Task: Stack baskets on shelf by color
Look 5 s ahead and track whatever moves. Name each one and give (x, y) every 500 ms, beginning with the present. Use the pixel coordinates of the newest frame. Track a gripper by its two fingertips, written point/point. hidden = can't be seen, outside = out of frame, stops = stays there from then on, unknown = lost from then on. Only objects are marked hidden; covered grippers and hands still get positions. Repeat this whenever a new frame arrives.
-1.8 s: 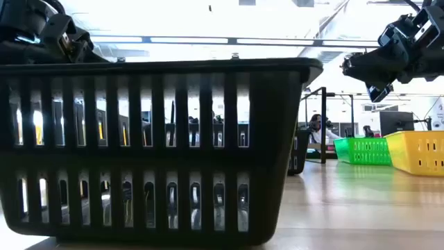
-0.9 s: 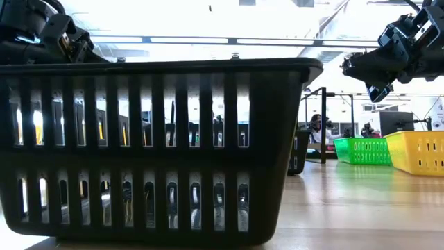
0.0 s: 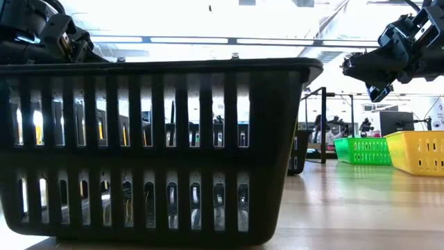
robot's right gripper: (350, 65)/(346, 72) (350, 65)/(346, 72) (350, 65)/(346, 72) (350, 63)/(345, 71) (343, 41)/(340, 51) (340, 8)/(338, 17) outside/(307, 2) outside (275, 5)/(274, 15) (272, 45)/(270, 53) (274, 79)/(272, 85)

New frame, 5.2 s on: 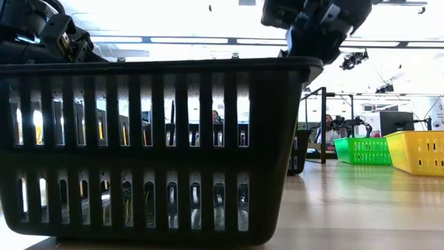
small black basket: (275, 152) (275, 152) (275, 152) (274, 150) (270, 127) (269, 102) hidden (280, 103) (281, 111) (283, 120) (285, 123)
robot's right gripper: (273, 97)/(271, 101) (280, 128)/(277, 131) (280, 141)/(277, 143) (284, 150)/(283, 150) (278, 118)/(278, 118) (280, 83)/(280, 83) (289, 77)/(289, 77) (298, 101)/(298, 101) (295, 113)/(295, 113) (298, 122)/(298, 122) (298, 122)/(298, 122)

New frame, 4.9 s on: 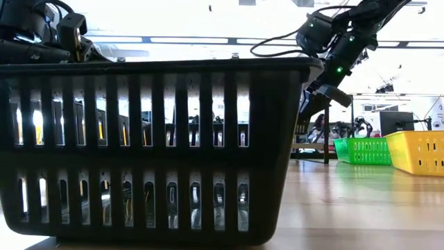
small black basket: (284, 122) (288, 125) (291, 128) (293, 130) (294, 131) (294, 131) (294, 131) (294, 131) (293, 131) (289, 131) (287, 131)
robot's left gripper: (129, 82)/(129, 74) (129, 82)/(129, 74) (129, 82)/(129, 73) (129, 82)/(129, 73) (129, 82)/(129, 73) (130, 67)/(130, 58) (143, 41)/(142, 35) (157, 73)/(157, 69) (164, 84)/(165, 81) (163, 99)/(166, 97) (163, 99)/(165, 97)
robot's right gripper: (297, 122)/(297, 122) (301, 124)/(301, 124) (302, 124)/(301, 123) (303, 123)/(302, 121) (297, 114)/(296, 111) (288, 93)/(288, 91) (269, 48)/(270, 48) (267, 38)/(269, 39) stops

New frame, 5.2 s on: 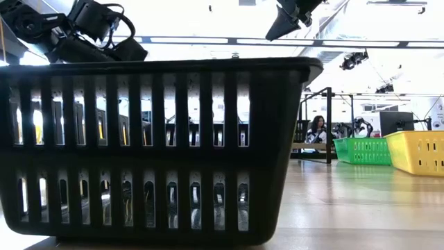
yellow basket: (90, 147) (90, 147) (90, 147) (90, 147) (90, 147) (120, 129) (158, 106) (195, 84) (199, 92) (196, 108) (193, 124)
robot's left gripper: (164, 96)/(166, 94) (157, 80)/(157, 77) (130, 43)/(124, 36) (93, 84)/(81, 79) (89, 128)/(77, 128) (82, 144)/(78, 144) (134, 93)/(133, 93) (192, 65)/(192, 65) (191, 84)/(191, 84) (193, 104)/(193, 104) (189, 122)/(189, 122)
robot's right gripper: (267, 38)/(269, 39) (265, 31)/(267, 32) (266, 25)/(267, 26) (268, 21)/(270, 23) (270, 21)/(271, 23) (271, 22)/(272, 24) (271, 22)/(273, 24) (271, 23)/(273, 25) (272, 24)/(274, 26) (272, 25)/(274, 27) (273, 29)/(275, 31)

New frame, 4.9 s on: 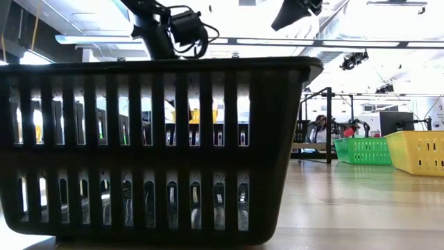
yellow basket: (194, 122) (190, 129) stops
robot's left gripper: (190, 119)/(190, 119) (184, 124)/(184, 124) (182, 123)/(181, 125) (189, 115)/(188, 119) (195, 90)/(194, 93) (192, 63)/(192, 61) (183, 25)/(183, 20) (181, 18)/(181, 11) stops
robot's right gripper: (273, 28)/(275, 29) (275, 35)/(277, 36) (276, 36)/(278, 37) (276, 36)/(278, 37) (282, 38)/(284, 39) (318, 44)/(321, 44) (346, 59)/(349, 60) (365, 88)/(366, 89) (376, 118)/(374, 118) (373, 121)/(370, 120) (376, 130)/(371, 128)

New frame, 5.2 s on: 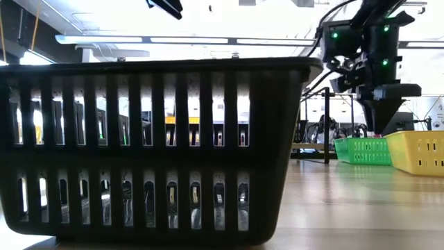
green basket: (367, 151) (367, 151) (370, 147) (373, 130) (365, 100) (334, 66) (294, 40) (263, 49) hidden hidden (242, 115)
robot's left gripper: (181, 19)/(182, 13) (181, 19)/(182, 14) (181, 20)/(181, 14) (180, 20)/(182, 14) (180, 20)/(182, 14) (178, 22)/(183, 16) (175, 28)/(182, 23) (175, 29)/(181, 24) (172, 30)/(179, 25) stops
robot's right gripper: (376, 135)/(371, 132) (379, 149)/(375, 146) (380, 149)/(380, 149) (374, 128)/(374, 128) (368, 96)/(368, 96) (340, 63)/(340, 63) (295, 36)/(295, 36) (261, 59)/(261, 59) (247, 95)/(247, 95) (252, 111)/(252, 111) (242, 110)/(242, 110)

